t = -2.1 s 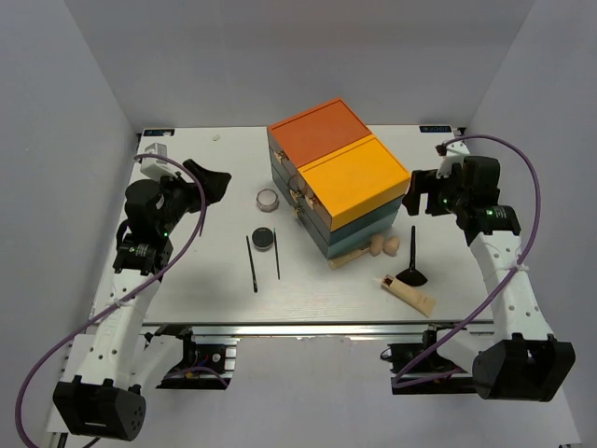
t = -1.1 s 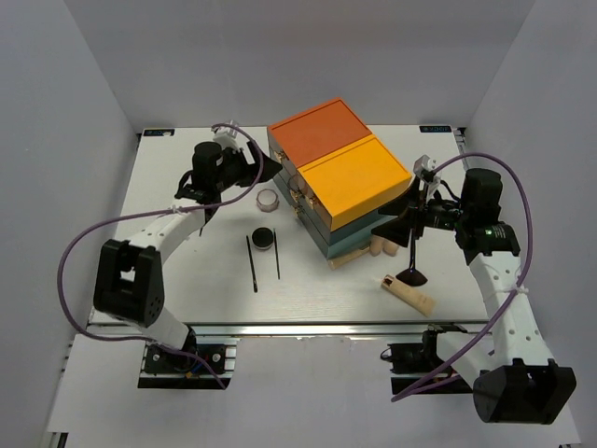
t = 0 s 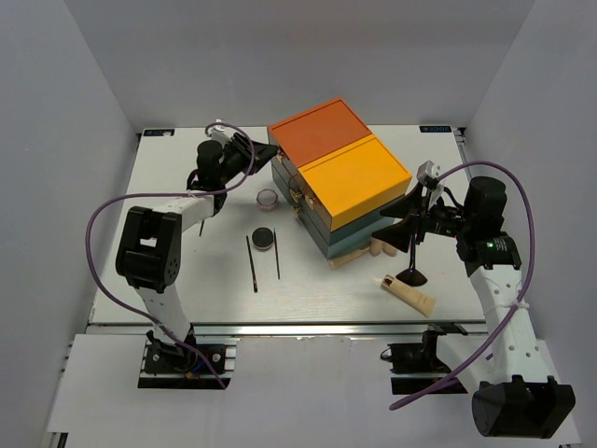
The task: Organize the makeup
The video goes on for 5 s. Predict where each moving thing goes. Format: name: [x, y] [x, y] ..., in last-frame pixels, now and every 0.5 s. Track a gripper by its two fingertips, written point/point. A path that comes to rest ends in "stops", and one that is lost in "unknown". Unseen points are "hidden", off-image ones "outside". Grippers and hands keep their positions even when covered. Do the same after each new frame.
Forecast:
small clear drawer of the orange compartment: [312, 144] [312, 144] [312, 144] [311, 144] [307, 146] [279, 159] stops
robot's left gripper: [276, 152]/[278, 148] [272, 159]/[274, 155] [271, 168]/[276, 155] [278, 159]/[280, 152] [274, 161]/[274, 155] [244, 175]/[245, 169] [236, 188]/[241, 170] [220, 225]/[237, 212] [229, 244]/[252, 235] [220, 238]/[244, 226] [217, 237]/[241, 224]
robot's right gripper: [372, 231]/[379, 211] [371, 230]/[379, 211] [371, 229]/[380, 209] [372, 230]/[380, 210] [372, 230]/[380, 210] [372, 230]/[381, 210] [372, 237]/[383, 214] [387, 257]/[402, 234] [388, 263]/[405, 242] [392, 293]/[405, 272] [394, 298]/[400, 286]

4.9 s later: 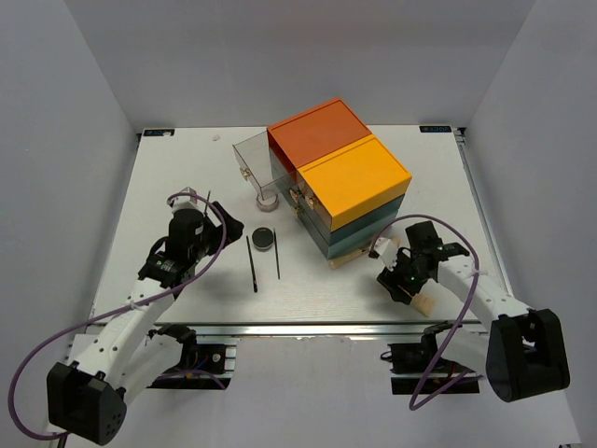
wide beige tube with gold cap: [409, 295] [379, 278] [329, 250] [261, 164] [255, 155] [264, 167] stops
robot's left gripper: [218, 237]/[241, 224] [217, 237]/[241, 224] [213, 228]/[237, 216] [205, 230]/[228, 217] [206, 231]/[229, 218] [234, 205]/[248, 202] [244, 221]/[261, 218] [234, 230]/[253, 223] [218, 242]/[237, 232] stops
robot's right gripper: [393, 299]/[402, 283] [393, 293]/[393, 292] [314, 252]/[313, 248] [234, 135]/[235, 132] [247, 142]/[251, 135] [273, 121]/[282, 107] [361, 242]/[359, 226] [363, 283]/[356, 261] [356, 265]/[351, 249] [353, 260]/[348, 251] [364, 284]/[360, 279]

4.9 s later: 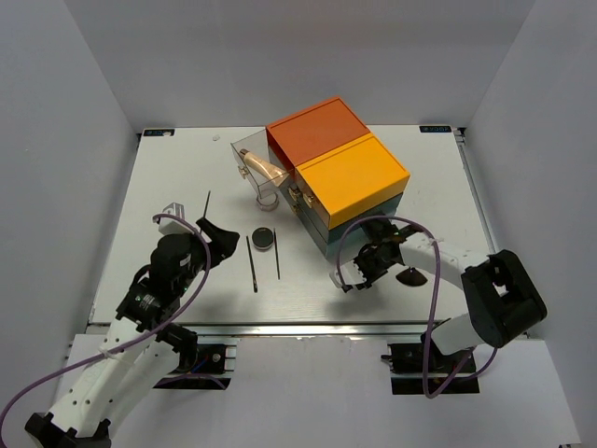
small clear drawer of the orange compartment: [275, 158] [275, 158] [275, 158] [275, 158] [275, 158] [288, 153] [306, 146] [312, 144] stops
slim beige tube: hidden hidden [278, 182] [259, 147] [278, 163] [287, 161] hidden hidden hidden hidden hidden
robot's left gripper: [219, 243]/[237, 233] [219, 241]/[239, 232] [207, 234]/[227, 223] [204, 234]/[224, 222] [231, 209]/[231, 209] [249, 169]/[249, 169] [272, 157]/[272, 157] [276, 158]/[277, 157] [279, 187]/[287, 174] [307, 205]/[313, 195] [307, 206]/[310, 201]
robot's right gripper: [361, 278]/[357, 271] [359, 290]/[359, 290] [277, 180]/[277, 179] [249, 150]/[250, 149] [264, 135]/[272, 122] [371, 133]/[371, 133] [386, 157]/[386, 157] [386, 166]/[388, 164] [372, 190]/[393, 171] [375, 197]/[396, 177] [376, 201]/[397, 180]

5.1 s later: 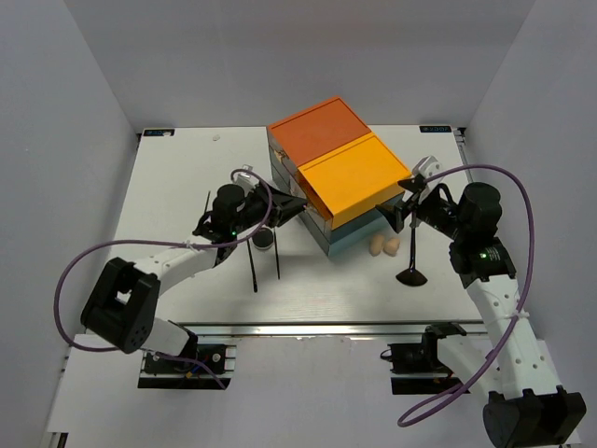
small clear drawer of the yellow compartment: [342, 186] [316, 201] stops
beige makeup sponge: [392, 245] [392, 245] [392, 245] [393, 245] [374, 238] [327, 210] [308, 215] hidden [298, 223] stops
robot's left gripper: [304, 208]/[306, 202] [277, 227]/[283, 215] [260, 229]/[272, 213] [231, 232]/[243, 214] [231, 234]/[243, 216] [236, 228]/[252, 213] [248, 204]/[264, 199] [376, 218]/[378, 219] [376, 253]/[397, 268] [369, 250]/[385, 260] [369, 243]/[380, 250]
robot's right gripper: [376, 204]/[397, 182] [383, 241]/[401, 222] [392, 250]/[401, 247] [385, 246]/[399, 245] [390, 230]/[391, 229] [324, 212]/[325, 210] [311, 214]/[318, 192] [451, 150]/[451, 150] [460, 190]/[470, 191] [457, 193]/[467, 195] [456, 195]/[466, 196]

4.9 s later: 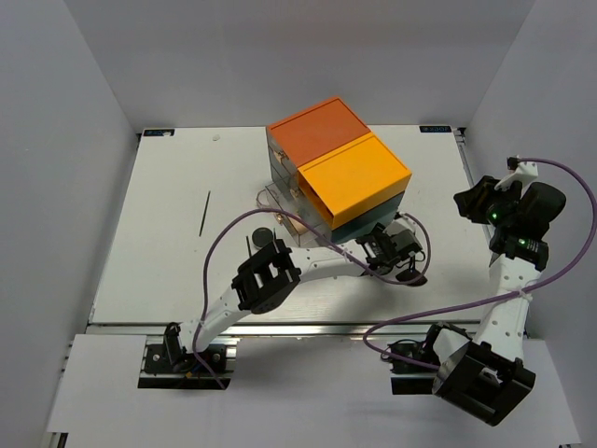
small clear drawer of the yellow compartment: [315, 202] [315, 202] [315, 202] [315, 202] [315, 202] [315, 202] [323, 197] [338, 188] [346, 184] stops
robot's left gripper: [368, 246]/[381, 255] [373, 250]/[374, 250] [386, 223]/[387, 224] [303, 195]/[305, 195] [297, 200]/[317, 197] [265, 190]/[265, 190] [275, 208]/[275, 208] [289, 197]/[296, 191] [293, 198]/[304, 189] [284, 211]/[285, 209] [287, 203]/[294, 194]
robot's right gripper: [456, 195]/[466, 196] [454, 195]/[463, 196] [434, 197]/[434, 197] [412, 208]/[415, 205] [410, 209]/[414, 205] [403, 211]/[407, 207] [402, 212]/[405, 208] [402, 215]/[406, 210] stops

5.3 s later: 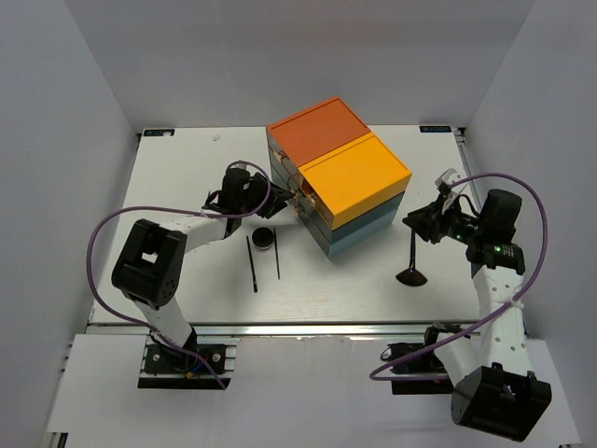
wide clear drawer: [329, 179] [329, 179] [329, 179] [329, 179] [329, 179] [329, 179] [329, 179] [326, 181] [311, 190] stops
robot's left gripper: [287, 203]/[293, 194] [291, 197]/[294, 191] [294, 196]/[298, 190] [292, 202]/[294, 199] [282, 212]/[289, 202] [290, 202]/[297, 192] [295, 197]/[298, 192] [292, 200]/[295, 195] [276, 208]/[279, 203] [263, 219]/[275, 204] [233, 219]/[247, 206]
robot's right gripper: [403, 218]/[407, 214] [403, 219]/[407, 215] [403, 219]/[407, 215] [403, 219]/[407, 215] [403, 219]/[407, 215] [403, 219]/[407, 215] [403, 219]/[407, 215] [403, 219]/[407, 215] [403, 219]/[408, 215] [406, 232]/[417, 223] [409, 253]/[426, 246]

